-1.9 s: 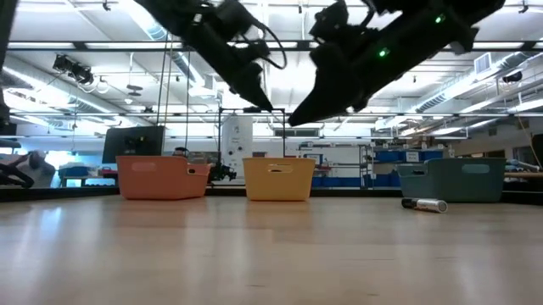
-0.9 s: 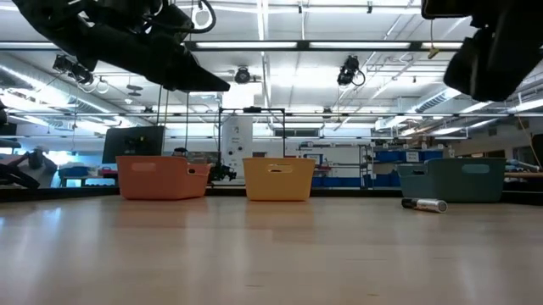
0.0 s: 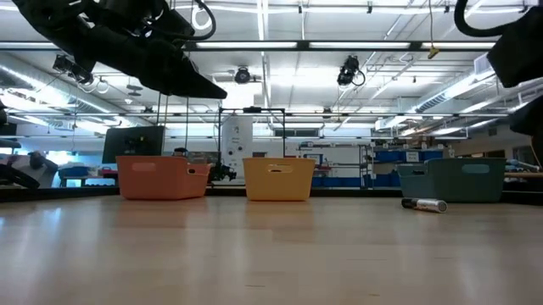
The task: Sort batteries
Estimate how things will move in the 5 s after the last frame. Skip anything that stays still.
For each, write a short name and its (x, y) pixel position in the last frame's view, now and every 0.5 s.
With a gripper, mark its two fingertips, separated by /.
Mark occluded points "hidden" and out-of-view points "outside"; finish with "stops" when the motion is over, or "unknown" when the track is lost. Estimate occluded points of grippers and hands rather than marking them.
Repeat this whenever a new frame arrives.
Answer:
robot's left gripper: (226, 96)/(226, 96) (226, 96)/(226, 96) (226, 98)/(226, 98) (225, 99)/(225, 99) (225, 99)/(225, 99) (235, 77)/(235, 76) (239, 58)/(239, 46) (254, 50)/(250, 22) (278, 35)/(272, 5) (280, 20)/(276, 7) (277, 21)/(274, 15)
robot's right gripper: outside outside outside outside outside (479, 136)/(444, 124) (312, 61)/(310, 44) (266, 32)/(267, 15) (262, 29)/(264, 13) (262, 29)/(263, 13) (267, 28)/(271, 7)

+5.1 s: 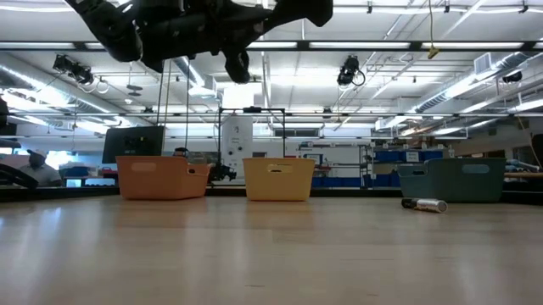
robot's left gripper: (274, 21)/(272, 15) (243, 83)/(243, 79) (220, 120)/(222, 118) (253, 137)/(254, 136) (264, 171)/(265, 171) (260, 181)/(260, 182) (256, 186)/(255, 187) (257, 186)/(256, 187) (255, 186)/(254, 187) (262, 187)/(262, 187) (255, 186)/(253, 189)
robot's right gripper: (272, 25)/(278, 1) (311, 62)/(311, 61) (327, 120)/(327, 119) (347, 159)/(347, 159) (365, 169)/(365, 169) (361, 168)/(361, 168) (363, 174)/(363, 174) stops

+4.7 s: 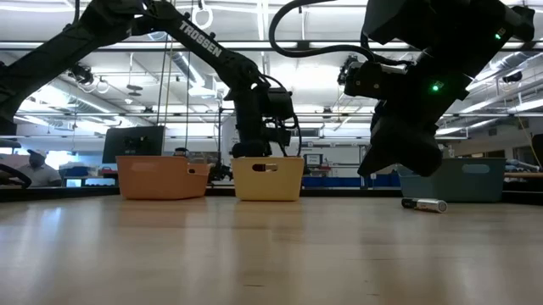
black and copper battery: (414, 203) (414, 203) (414, 203) (414, 203) (414, 203) (414, 203) (414, 203) (414, 203) (414, 203) hidden (427, 199)
robot's left gripper: (260, 188)/(259, 190) (261, 168)/(259, 171) (290, 112)/(289, 110) (279, 82)/(278, 81) (236, 75)/(234, 73) (229, 81)/(228, 80) stops
robot's right gripper: (362, 174)/(362, 173) (361, 172)/(362, 172) (365, 175)/(365, 175) (375, 177)/(376, 177) (391, 143)/(393, 145) outside outside (416, 178)/(434, 181) (427, 216)/(443, 212) (404, 202)/(404, 202) (415, 184)/(416, 179)

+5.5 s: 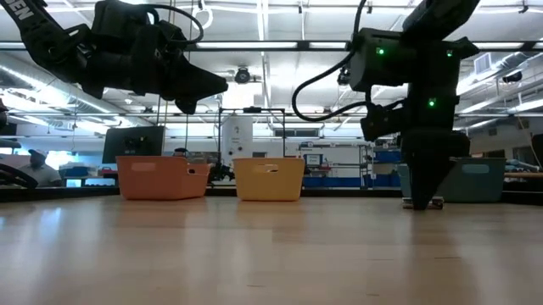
silver battery: (423, 203) (419, 203) (327, 148) (232, 35) (231, 31) (230, 27) (229, 24) (229, 23) (231, 30) (229, 57) (223, 93)
robot's left gripper: (228, 87)/(226, 83) (228, 87)/(226, 83) (229, 84)/(227, 80) (228, 50)/(224, 44) (222, 23)/(215, 14) (229, 11)/outside (234, 8)/outside (234, 3)/outside (236, 10)/(233, 6) (239, 25)/(237, 22) (230, 86)/(230, 83)
robot's right gripper: (423, 220)/(421, 214) (416, 215)/(415, 214) (319, 148)/(319, 149) (228, 31)/(230, 33) (226, 25)/(229, 27) (225, 22)/(228, 24) (225, 20)/(227, 22) (225, 20)/(227, 22) (227, 29)/(234, 34) (240, 59)/(249, 62) (256, 83)/(264, 85)

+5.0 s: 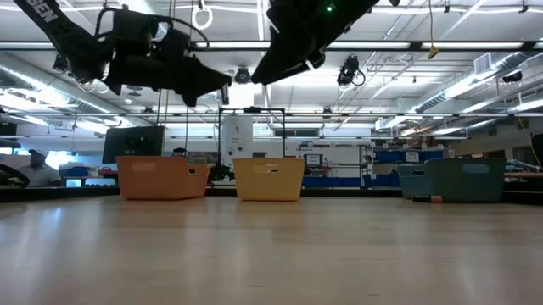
robot's left gripper: (232, 81)/(232, 79) (187, 149)/(188, 148) (176, 187)/(178, 187) (187, 170)/(192, 170) (198, 108)/(200, 107) (174, 73)/(174, 71) (69, 93)/(68, 92) outside outside outside outside
robot's right gripper: (255, 81)/(263, 83) (271, 119)/(280, 118) (272, 121)/(281, 121) (272, 121)/(280, 120) (277, 127)/(279, 126) (271, 124)/(271, 125) (263, 113)/(263, 113) (260, 101)/(260, 101) stops

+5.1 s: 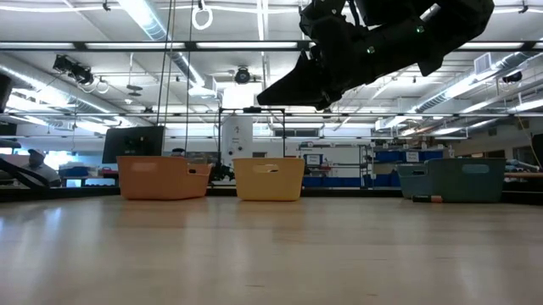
dark slim battery: hidden hidden hidden (158, 136) (244, 129) (271, 153) hidden hidden hidden hidden hidden
red and black battery: hidden hidden hidden hidden hidden hidden hidden (0, 251) (7, 268) (57, 286) (106, 300)
robot's left gripper: outside outside outside (170, 141)/(171, 141) (244, 129)/(245, 129) (266, 170)/(267, 170) (265, 183)/(266, 184) (262, 192)/(264, 193) (263, 178)/(265, 180) (264, 111)/(265, 111) (219, 96)/(219, 96)
robot's right gripper: (259, 100)/(260, 100) (259, 100)/(260, 100) (261, 103)/(261, 103) (271, 120)/(271, 120) (277, 131)/(277, 131) (277, 130)/(277, 130) (277, 130)/(277, 130) (277, 130)/(277, 130) (277, 130)/(277, 130) (287, 135)/(287, 135) (372, 167)/(373, 167)

